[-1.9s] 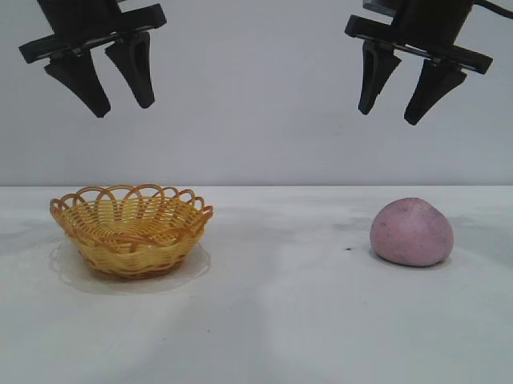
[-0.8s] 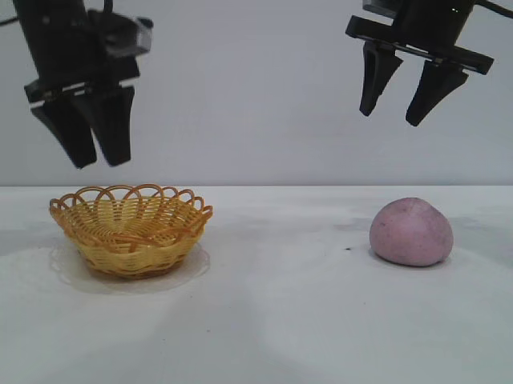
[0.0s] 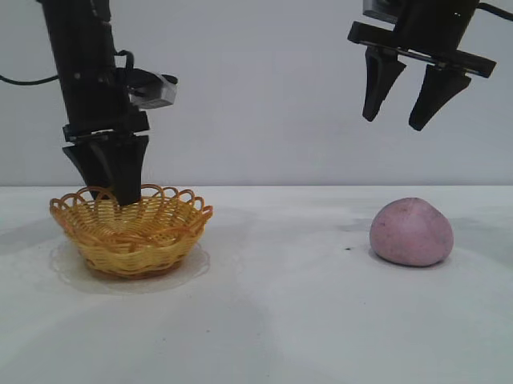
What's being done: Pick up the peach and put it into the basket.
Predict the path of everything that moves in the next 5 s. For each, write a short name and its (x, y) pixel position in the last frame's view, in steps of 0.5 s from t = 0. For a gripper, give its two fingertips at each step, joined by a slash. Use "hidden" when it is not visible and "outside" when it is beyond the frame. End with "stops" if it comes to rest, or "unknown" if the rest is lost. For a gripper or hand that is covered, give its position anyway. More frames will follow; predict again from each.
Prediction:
yellow wicker basket: (131, 230) (152, 223) (185, 171) (217, 166) (238, 201) (244, 226) stops
left gripper: (106, 200)/(130, 203) (112, 198)/(122, 201) (120, 147)/(133, 146) (129, 160)/(140, 154) (149, 208)/(160, 197) (152, 225)/(177, 208) (136, 233)/(179, 207) (108, 199)/(179, 168) (32, 163)/(85, 162) outside outside

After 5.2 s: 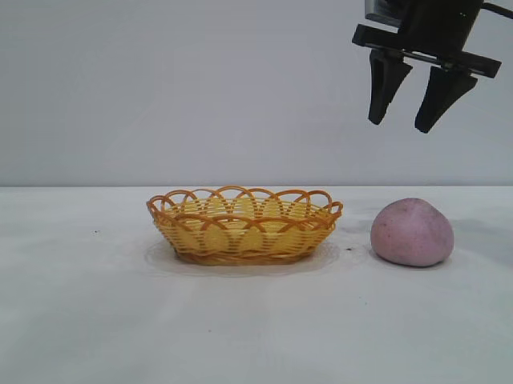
pink peach: (411, 233) (411, 233) (411, 233) (411, 233) (411, 233) (411, 233) (411, 233) (410, 229) (393, 194) (311, 132) (245, 174)
right gripper: (374, 123)/(422, 131) (378, 125)/(426, 132) (385, 127)/(433, 134) (405, 95)/(453, 102) (425, 94)/(466, 101) (429, 116)/(470, 125) (402, 185)/(442, 192) (399, 210)/(431, 211) (391, 175)/(407, 169) (310, 114)/(327, 109) (243, 155)/(261, 152)

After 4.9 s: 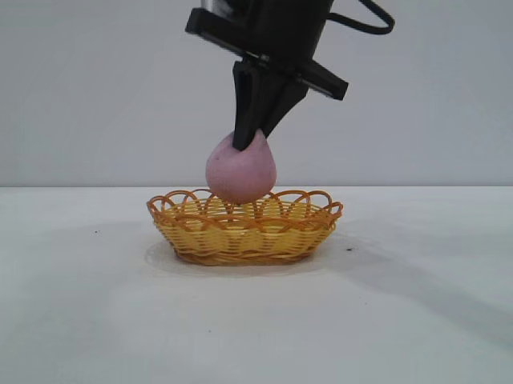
pink peach: (240, 168) (257, 192) (265, 214) stops
right gripper: (240, 149)/(257, 146) (251, 174)/(272, 172) (238, 162)/(282, 171) (312, 119)/(354, 121) (430, 98)/(475, 100) outside outside outside outside outside outside

